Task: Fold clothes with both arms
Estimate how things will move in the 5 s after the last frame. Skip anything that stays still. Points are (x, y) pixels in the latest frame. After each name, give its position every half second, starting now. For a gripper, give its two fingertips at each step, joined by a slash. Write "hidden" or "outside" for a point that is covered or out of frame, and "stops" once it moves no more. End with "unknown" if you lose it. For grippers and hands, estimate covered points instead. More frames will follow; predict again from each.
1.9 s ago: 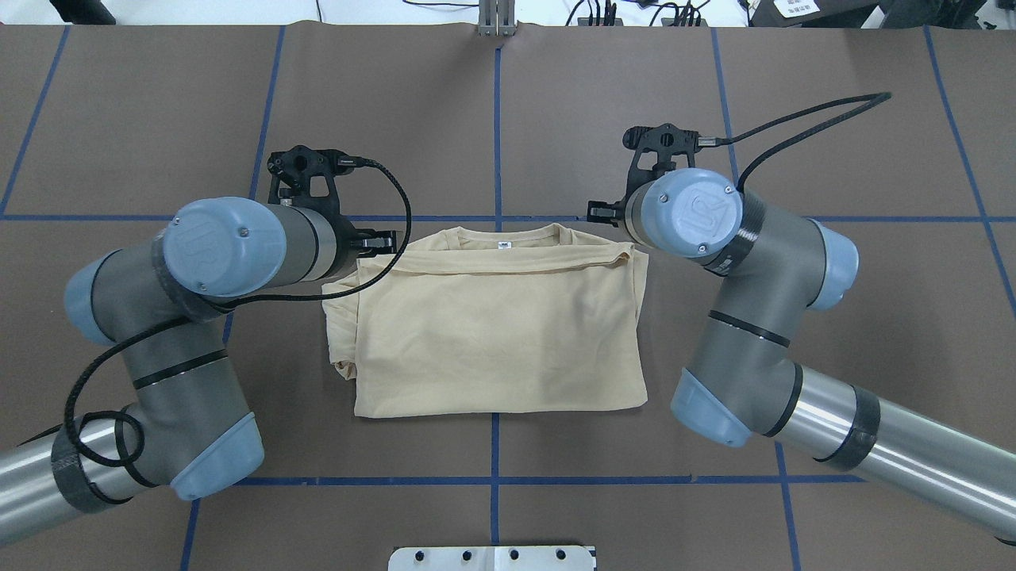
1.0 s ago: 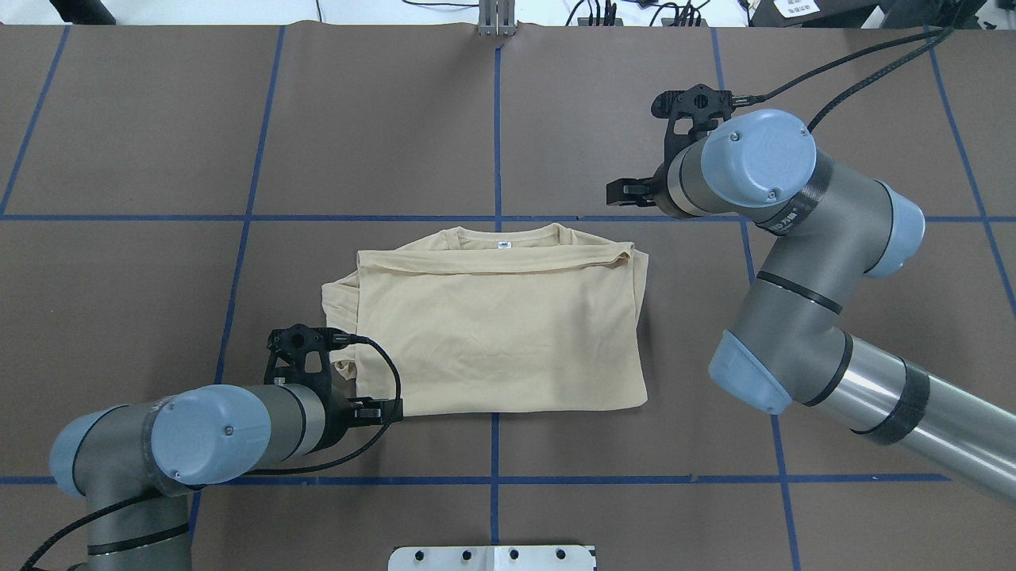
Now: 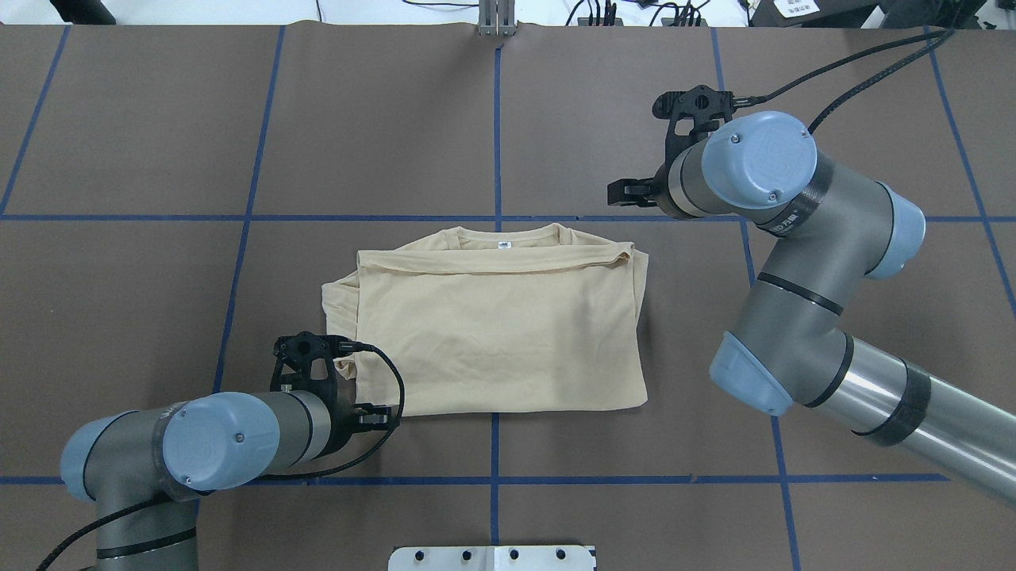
cream T-shirt: (494, 324) (494, 324) (494, 324) (493, 321) (483, 312) (438, 286) (421, 254) (413, 227) stops
robot's left gripper: (348, 410)/(390, 410) (349, 405)/(386, 405) (358, 404)/(389, 404) (375, 399)/(379, 399) (346, 345)/(347, 345) (303, 204)/(304, 204) (375, 105)/(376, 105) (342, 77)/(373, 85) (283, 86)/(334, 103) (270, 93)/(322, 110) (269, 93)/(321, 111)
robot's right gripper: (624, 200)/(686, 198) (625, 200)/(686, 199) (625, 200)/(687, 199) (625, 200)/(686, 199) (624, 200)/(686, 199) (623, 202)/(685, 201) (622, 204)/(683, 203) (608, 211)/(669, 211) (531, 231)/(593, 242) (480, 256)/(534, 271) (488, 264)/(518, 271)

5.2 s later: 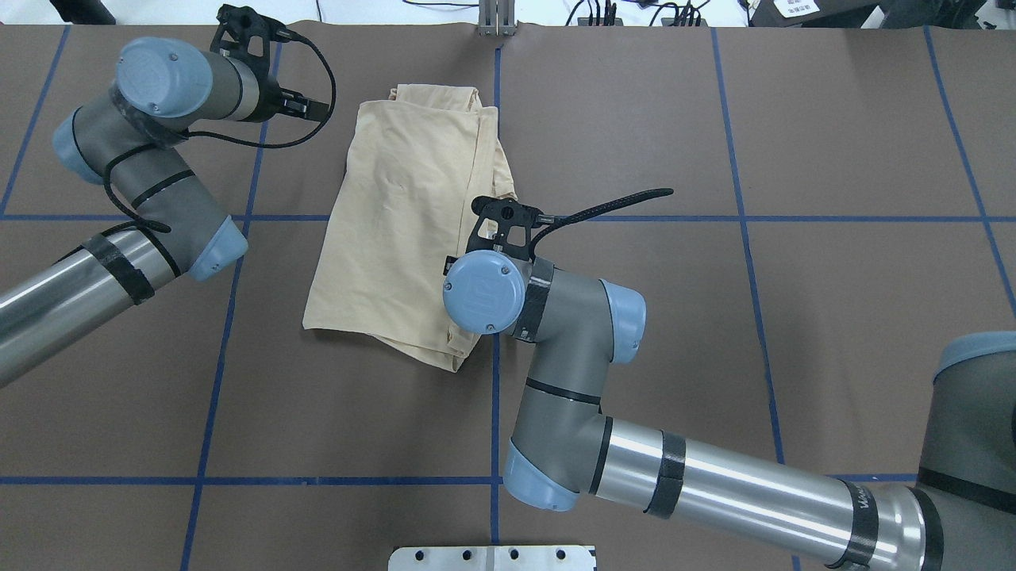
cream T-shirt: (413, 227) (413, 227) (435, 244) (459, 263) (470, 270) (476, 274) stops
robot's right gripper: (484, 269)/(512, 276) (480, 283)/(505, 288) (495, 290)/(496, 291) (553, 314)/(554, 314) (574, 327)/(578, 327) (531, 309)/(585, 311) (522, 348)/(584, 346) (514, 377)/(574, 369) (535, 385)/(593, 372) (553, 385)/(611, 369) (609, 381)/(667, 362)

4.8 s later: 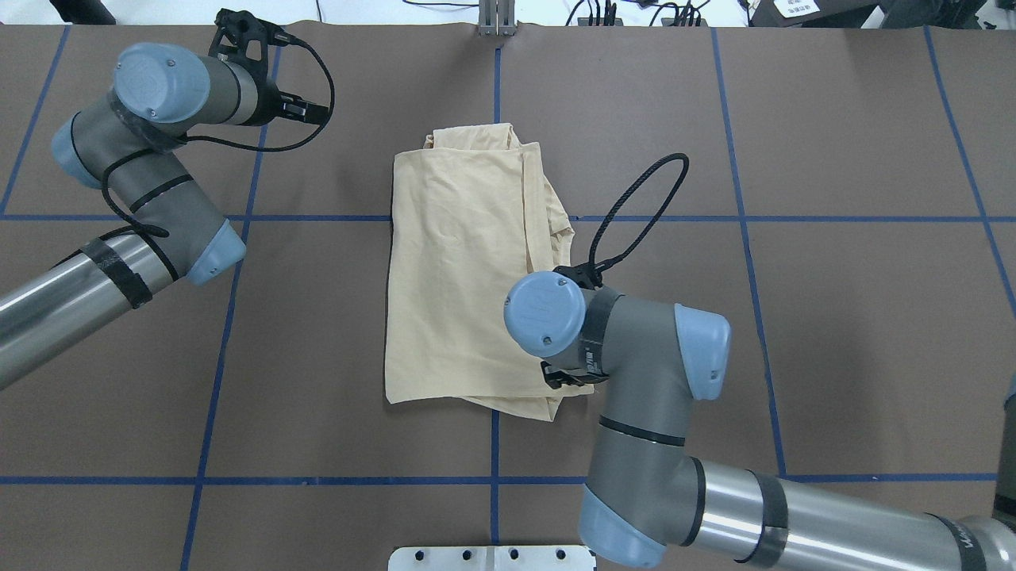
robot's left gripper: (269, 97)/(321, 113) (271, 98)/(322, 115) (273, 99)/(324, 116) (274, 100)/(325, 117) (274, 100)/(326, 117) (270, 103)/(322, 120) (272, 104)/(323, 121) (284, 132)/(334, 143) (333, 249)/(384, 252) (360, 354)/(417, 353) (373, 379)/(413, 378)
robot's right gripper: (579, 381)/(636, 363) (616, 379)/(675, 360) (571, 325)/(631, 309) (544, 273)/(601, 260) (554, 270)/(608, 258) (562, 260)/(616, 247) (614, 229)/(668, 214) (619, 206)/(679, 193) (603, 260)/(668, 258) (604, 300)/(667, 301) (604, 307)/(666, 308)

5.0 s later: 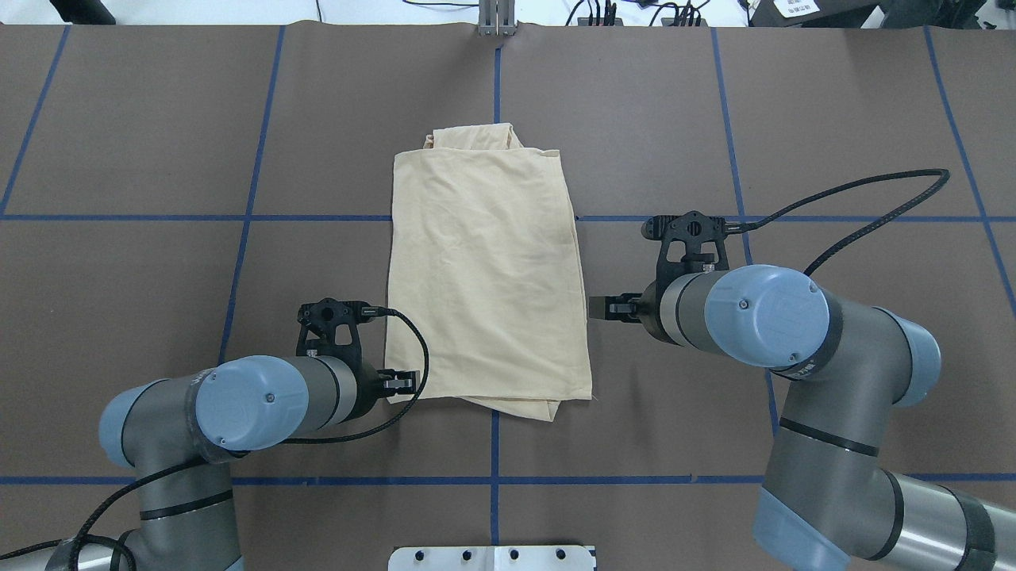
robot's left gripper: (373, 380)/(412, 379) (376, 382)/(411, 381) (382, 386)/(416, 386) (392, 388)/(416, 387) (403, 384)/(405, 384) stops
robot's right gripper: (604, 307)/(666, 308) (604, 309)/(666, 309) (603, 310)/(665, 310) (603, 310)/(665, 311) (592, 317)/(654, 318) (553, 356)/(613, 370) (531, 378)/(583, 394) (538, 386)/(573, 398) (538, 390)/(561, 398) (548, 394)/(550, 395) (547, 382)/(549, 382)

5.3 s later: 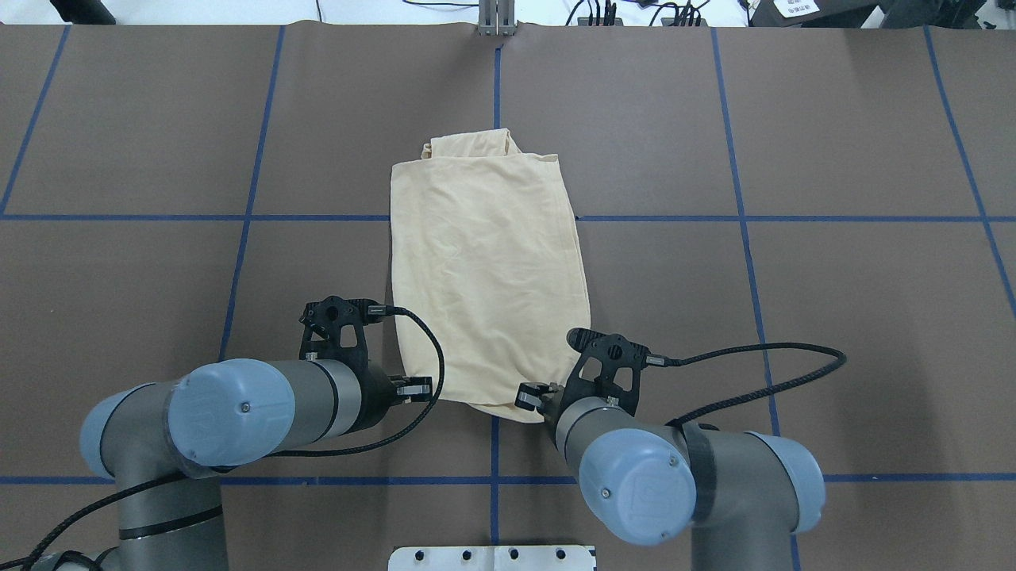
cream T-shirt: (487, 279) (492, 311) (498, 343) (496, 329) (495, 309) (495, 302) stops
robot's left gripper: (415, 385)/(417, 385) (424, 458)/(426, 458) (419, 448)/(421, 447) (414, 361)/(416, 360) (405, 293)/(406, 293) (403, 255)/(405, 255) (403, 251)/(405, 251) (398, 242)/(415, 241) (351, 225)/(408, 233) (338, 227)/(397, 237) (338, 227)/(397, 237)
robot's right gripper: (551, 390)/(554, 391) (564, 478)/(567, 479) (561, 424)/(564, 425) (563, 328)/(566, 329) (556, 280)/(559, 280) (546, 247)/(548, 247) (551, 237)/(553, 237) (535, 227)/(556, 231) (497, 238)/(555, 248) (502, 281)/(539, 285) (506, 225)/(526, 227)

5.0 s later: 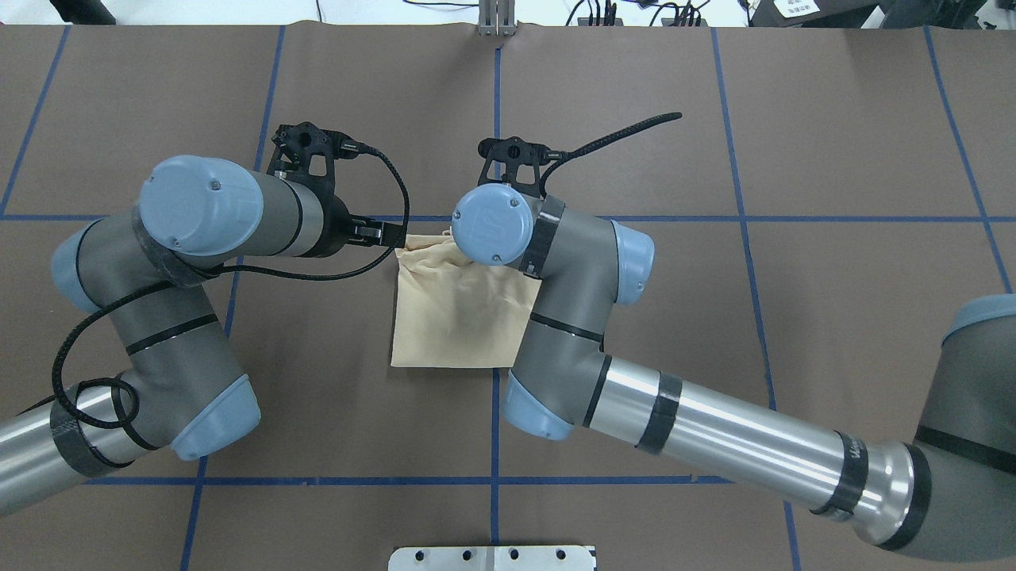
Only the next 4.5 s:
robot's left gripper: (338, 227)/(397, 237) (340, 228)/(400, 238) (323, 223)/(385, 235) (178, 182)/(244, 209) outside outside outside outside outside outside
robot's right gripper: (507, 218)/(525, 220) (514, 142)/(537, 145) (571, 128)/(632, 131) (773, 149)/(839, 136) outside outside stops

